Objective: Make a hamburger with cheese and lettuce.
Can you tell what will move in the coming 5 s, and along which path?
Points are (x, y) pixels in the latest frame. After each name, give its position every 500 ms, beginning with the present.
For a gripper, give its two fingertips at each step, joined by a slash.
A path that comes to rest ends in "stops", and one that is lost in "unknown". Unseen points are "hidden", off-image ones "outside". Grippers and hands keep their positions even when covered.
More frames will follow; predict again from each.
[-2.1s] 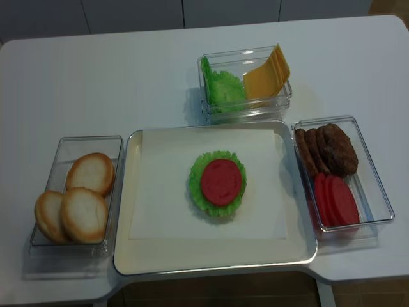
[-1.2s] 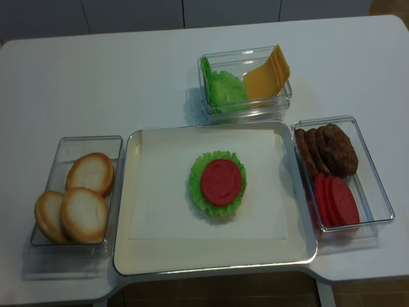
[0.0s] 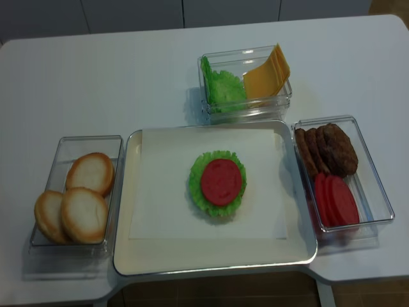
brown meat patty: (307, 154) (307, 154) (307, 154) (307, 154) (307, 154) (307, 155) (309, 155) (310, 153) (311, 150) (314, 133) (298, 130)
black robot gripper: outside outside (368, 124)/(388, 118) (301, 131)/(321, 122) (294, 150)/(314, 142) (295, 156)/(311, 148) (301, 151)/(309, 148) (304, 145)/(313, 141) (307, 138)/(316, 135) (316, 122)/(325, 119) (302, 123)/(311, 120)

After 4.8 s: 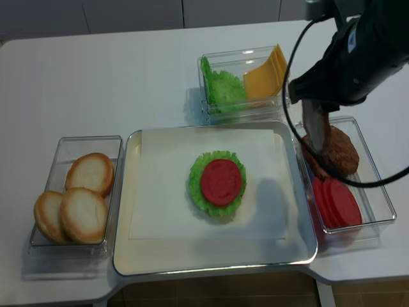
brown meat patty: (316, 123) (280, 136) (245, 146) (235, 148) (231, 157) (230, 158) (229, 159) (227, 161) (218, 176) (215, 184) (215, 184)
black robot gripper: (321, 113)/(330, 111) (281, 135)/(290, 131) (245, 152)/(253, 147) (232, 155)/(240, 149) (226, 164)/(234, 157) (224, 165)/(233, 158) (224, 166)/(233, 159) (221, 170)/(231, 161) (213, 171)/(226, 160) (217, 177)/(232, 164) (246, 157)/(266, 144)

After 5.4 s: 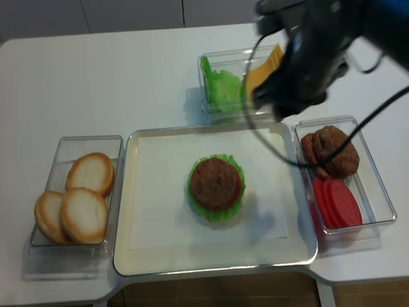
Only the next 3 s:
black robot gripper: (281, 119)/(308, 108) (376, 128)/(399, 127) (407, 165)/(408, 163) outside outside outside outside

